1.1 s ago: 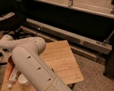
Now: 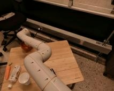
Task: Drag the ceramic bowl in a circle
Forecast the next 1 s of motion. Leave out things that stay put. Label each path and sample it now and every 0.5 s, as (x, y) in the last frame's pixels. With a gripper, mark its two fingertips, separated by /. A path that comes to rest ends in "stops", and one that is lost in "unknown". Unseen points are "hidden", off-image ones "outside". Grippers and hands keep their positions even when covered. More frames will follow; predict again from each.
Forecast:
reddish-brown ceramic bowl: (27, 46) (31, 46) (26, 51)
robot's right gripper: (32, 47)/(32, 47) (36, 46)/(36, 46) (32, 50)/(33, 49)

